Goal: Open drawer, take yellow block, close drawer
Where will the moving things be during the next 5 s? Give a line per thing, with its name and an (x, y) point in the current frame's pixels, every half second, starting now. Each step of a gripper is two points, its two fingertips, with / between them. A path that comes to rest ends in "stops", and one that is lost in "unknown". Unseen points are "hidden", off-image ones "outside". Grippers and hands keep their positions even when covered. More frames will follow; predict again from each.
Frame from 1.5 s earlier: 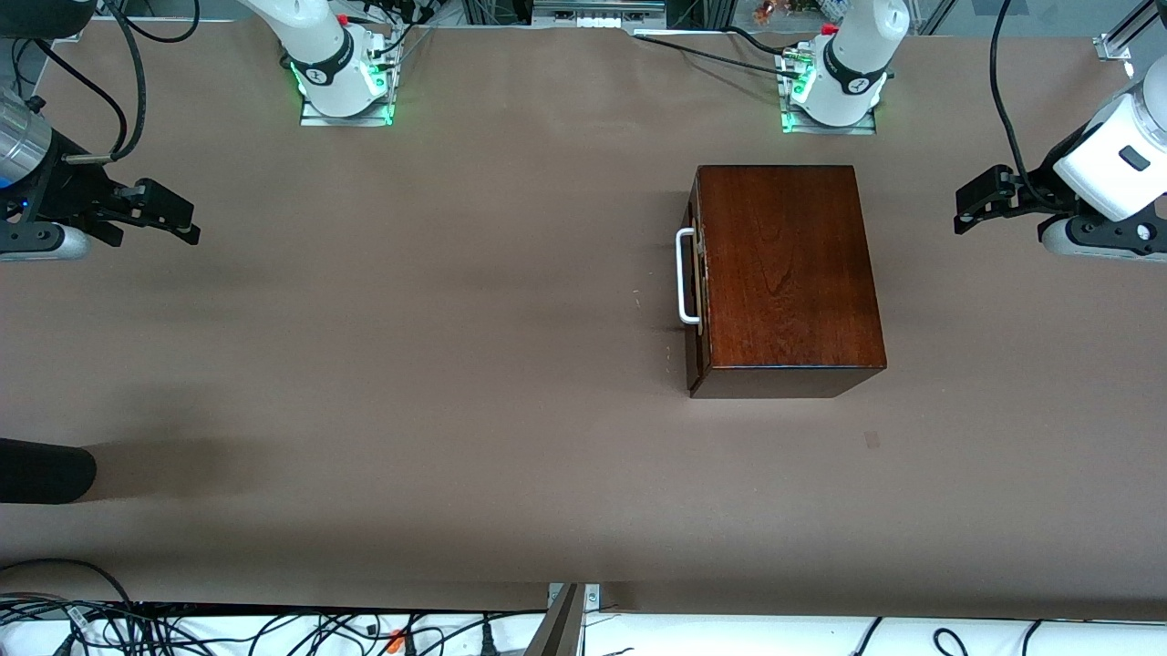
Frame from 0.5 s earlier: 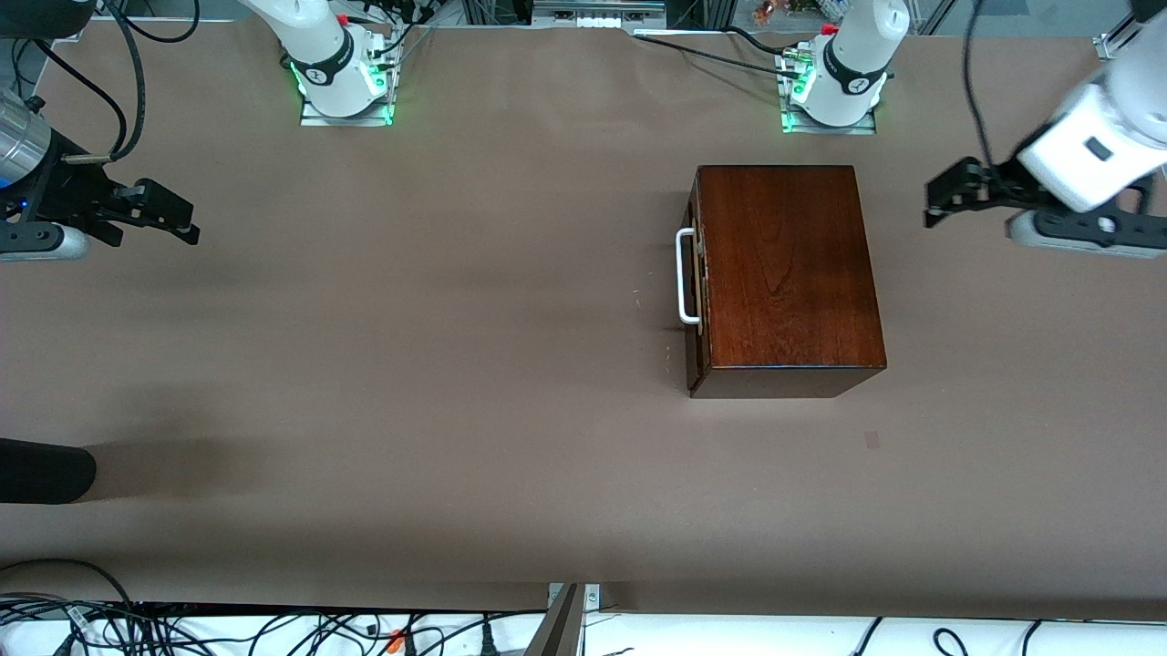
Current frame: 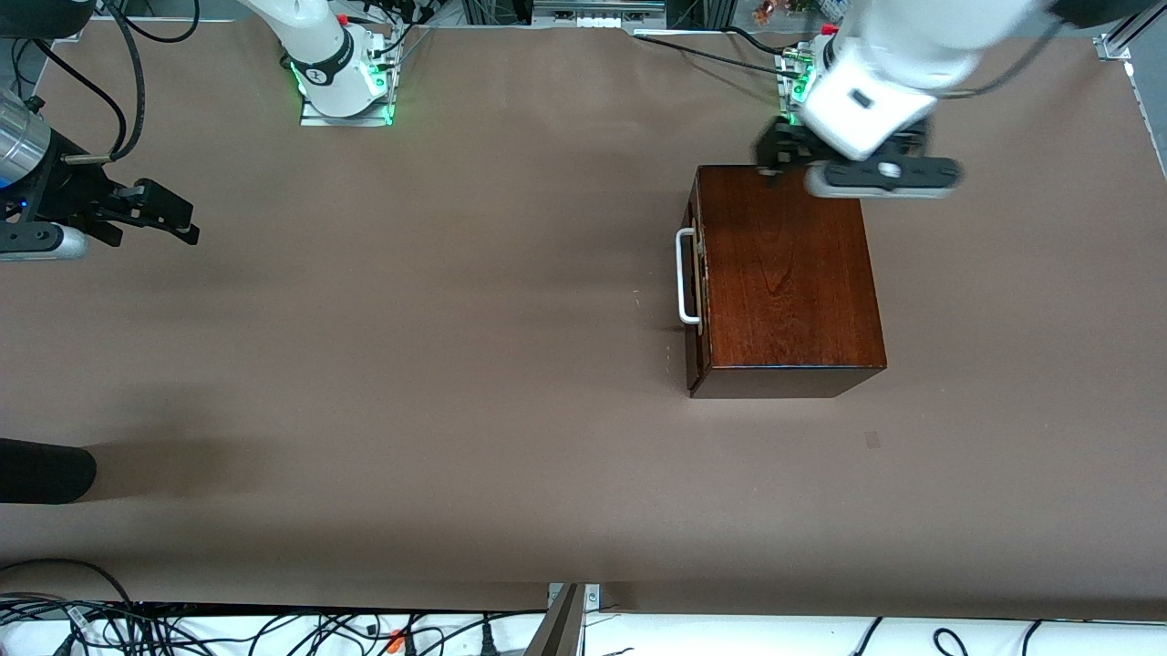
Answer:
wooden drawer with white handle: (770, 277) (770, 277) (770, 277) (770, 277) (770, 277) (770, 277) (770, 277) (770, 277) (765, 277) (754, 277) (738, 277)
robot's left gripper: (771, 181)/(845, 182) (622, 195)/(686, 186) (610, 236)/(667, 232) (631, 262)/(685, 259) (639, 268)/(690, 267) (639, 271)/(689, 269) (637, 279)/(687, 277) (634, 280)/(683, 277) (629, 280)/(679, 276) (616, 275)/(666, 271) (600, 273)/(650, 270)

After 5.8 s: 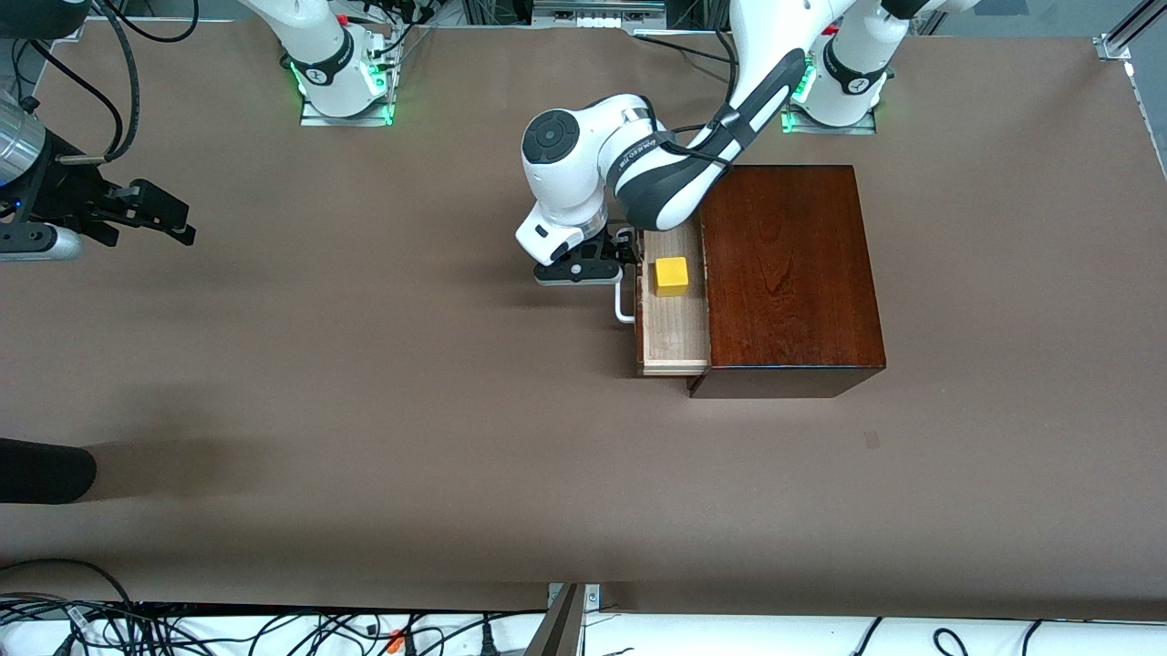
wooden drawer with white handle: (707, 277) (695, 277) (682, 277) stops
yellow block: (671, 275) (658, 275) (642, 277) stops
robot's left gripper: (569, 270)/(619, 268) (559, 268)/(609, 268) (542, 264)/(593, 264) (550, 253)/(604, 253) (697, 245)/(766, 249) (831, 228)/(905, 231) (935, 206)/(1011, 214) (948, 202)/(1022, 211) (945, 201)/(1018, 210) (960, 204)/(1036, 210) (966, 205)/(1045, 210)
robot's right gripper: (118, 239)/(189, 239) (118, 239)/(189, 239) (118, 239)/(189, 239) (118, 239)/(188, 239) (127, 250)/(197, 249) (150, 267)/(219, 265) (251, 243)/(321, 226) (444, 244)/(500, 207) (573, 275)/(611, 230) (627, 287)/(643, 244) (629, 299)/(636, 254)

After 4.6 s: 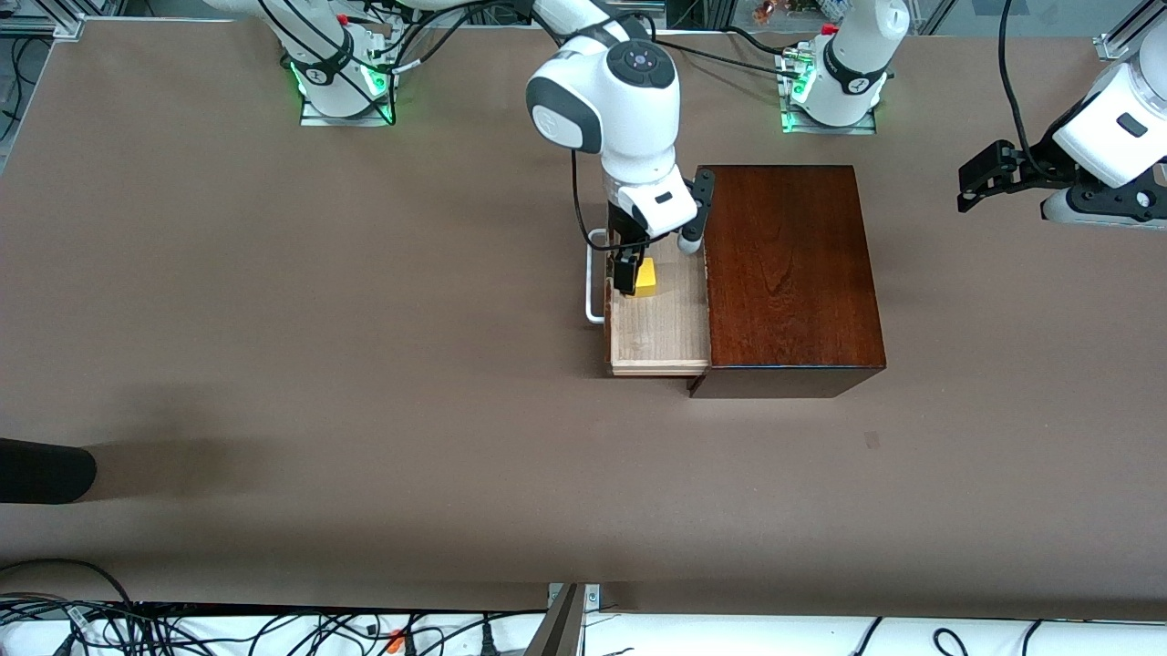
yellow block: (638, 277) (638, 277) (638, 277) (638, 277) (638, 277) (639, 269) (640, 257) (589, 256) (410, 297) (280, 315) (255, 315)
robot's left gripper: (963, 205)/(1041, 210) (966, 205)/(1044, 210) (965, 205)/(1044, 211) (965, 206)/(1044, 212) (965, 206)/(1043, 212) (965, 206)/(1043, 212) (965, 206)/(1043, 212) (950, 202)/(1030, 211) (837, 192)/(912, 215) (676, 200)/(728, 243) (595, 225)/(615, 277)
robot's right gripper: (628, 293)/(641, 249) (632, 297)/(637, 251) (640, 290)/(643, 242) (633, 304)/(634, 257) (637, 306)/(637, 260) (639, 298)/(640, 271) (639, 278)/(641, 249) (591, 263)/(605, 231) (385, 316)/(418, 287) (234, 316)/(273, 297) (229, 321)/(263, 310)

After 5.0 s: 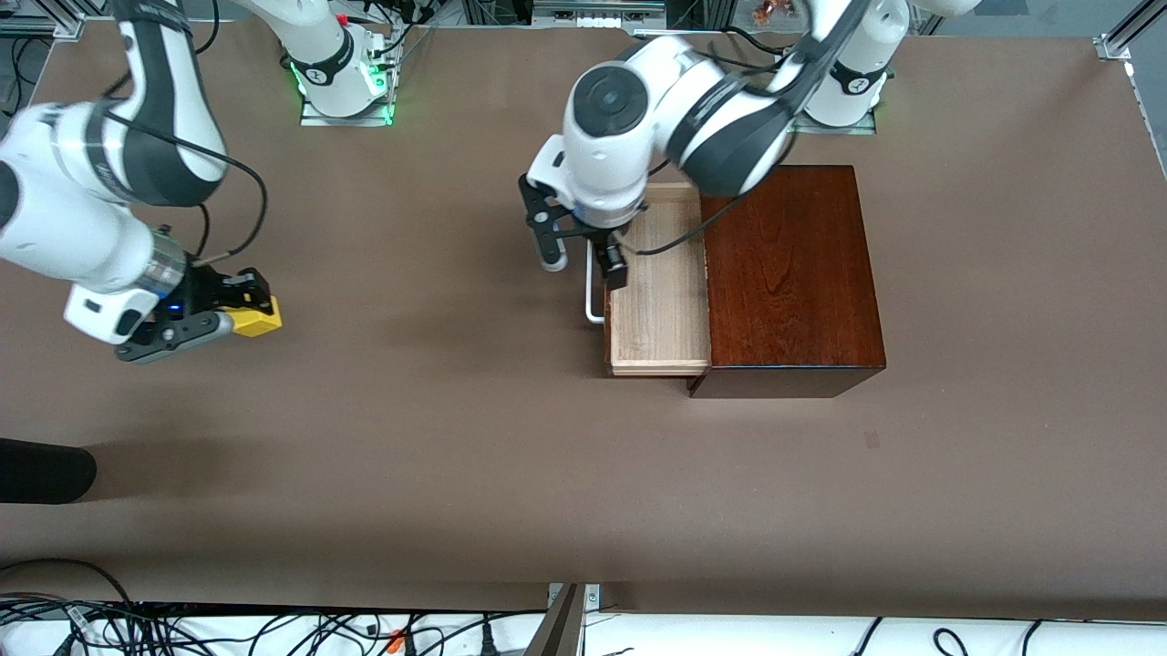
wooden drawer with white handle: (678, 277) (678, 277) (679, 277) (691, 277) (703, 277) (718, 277) (742, 277) (766, 277) stops
yellow block: (255, 315) (309, 326) (332, 333) stops
robot's left gripper: (590, 227)/(608, 280) (577, 238)/(573, 287) (591, 242)/(586, 290) (602, 242)/(599, 291) (619, 247)/(619, 296) (639, 249)/(642, 300) (677, 266)/(684, 318) (690, 266)/(699, 318) (689, 269)/(698, 321) (660, 250)/(674, 305) (771, 226)/(818, 282)
robot's right gripper: (235, 321)/(268, 310) (286, 331)/(316, 323) (313, 338)/(341, 332) (308, 337)/(336, 333) (273, 340)/(325, 331) (187, 300)/(250, 289) (143, 231)/(211, 219) (113, 225)/(188, 214) (105, 226)/(181, 216) (104, 224)/(180, 215) (96, 224)/(170, 216)

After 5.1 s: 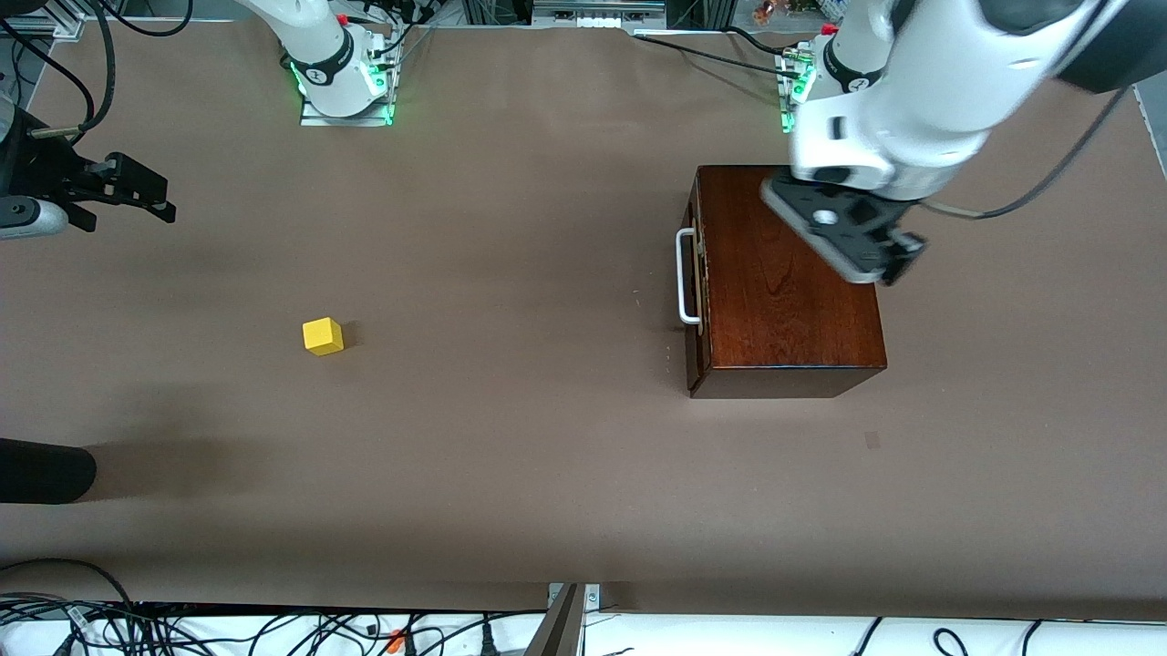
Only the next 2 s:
robot's left gripper: (797, 224)/(853, 276) (894, 221)/(968, 252) (941, 230)/(1015, 246) (956, 224)/(1030, 236) (956, 224)/(1031, 234)

